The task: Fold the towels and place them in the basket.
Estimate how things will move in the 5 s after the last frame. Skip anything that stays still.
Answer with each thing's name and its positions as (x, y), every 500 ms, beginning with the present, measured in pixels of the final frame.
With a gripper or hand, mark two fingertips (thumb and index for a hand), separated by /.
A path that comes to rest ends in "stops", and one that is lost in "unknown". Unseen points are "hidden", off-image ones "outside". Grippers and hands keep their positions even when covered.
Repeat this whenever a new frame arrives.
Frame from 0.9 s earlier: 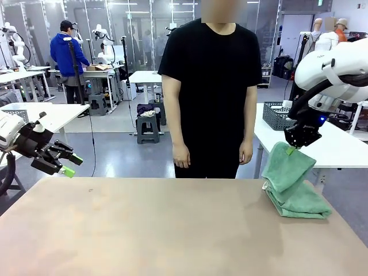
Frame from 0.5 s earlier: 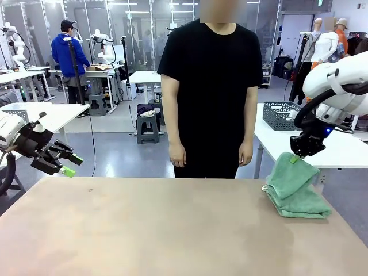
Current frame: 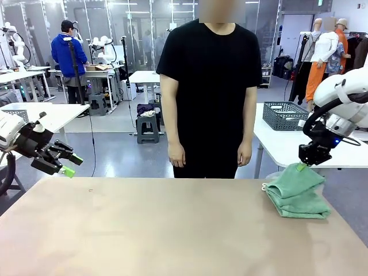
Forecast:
green towel: (294, 183) (299, 189) (300, 192) (302, 194) (302, 194) (302, 194) (302, 194) (302, 194) (302, 194) (302, 194) (289, 183)
green towel: (299, 202) (299, 202) (299, 202) (299, 202) (299, 202) (299, 202) (299, 202) (299, 202) (299, 202) (299, 202) (288, 193)
hand on the left: (185, 164)/(182, 167) (185, 164)/(182, 167) (185, 164)/(182, 167) (186, 164)/(183, 167) (188, 164)/(185, 167) (190, 164)/(188, 167) (195, 164)/(192, 167) (200, 164)/(197, 167) (200, 162)/(196, 165) (198, 158)/(195, 162) (189, 158)/(186, 161)
hand on the right: (239, 163)/(240, 166) (238, 163)/(239, 166) (238, 163)/(239, 166) (239, 163)/(240, 166) (241, 163)/(242, 166) (245, 165)/(246, 169) (248, 169)/(249, 172) (256, 170)/(258, 174) (287, 170)/(293, 176) (315, 176)/(324, 185) (293, 177)/(304, 180)
robot's right gripper: (302, 171)/(301, 171) (311, 180)/(308, 180) (317, 181)/(306, 179) (329, 166)/(312, 163) (343, 129)/(320, 126) (358, 105)/(327, 103) stops

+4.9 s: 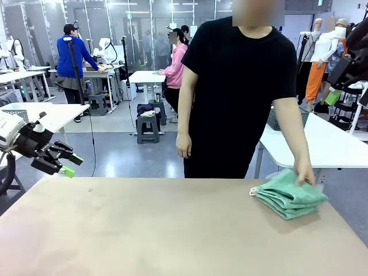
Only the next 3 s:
green towel: (292, 189) (277, 160) (271, 122) (282, 100) (288, 106) (287, 112) (287, 112)
green towel: (290, 200) (280, 166) (276, 125) (285, 106) (289, 113) (287, 119) (287, 119)
hand on the left: (190, 155)/(187, 158) (185, 168)/(182, 172) (203, 174)/(199, 179) (223, 166)/(218, 170) (236, 156)/(230, 160) (242, 155)/(235, 158) (245, 156)/(239, 159)
hand on the right: (297, 185)/(309, 189) (277, 145)/(285, 147) (272, 111)/(276, 112) (280, 93)/(280, 97) (285, 102)/(287, 105) (282, 105)/(286, 102) (263, 111)/(266, 108)

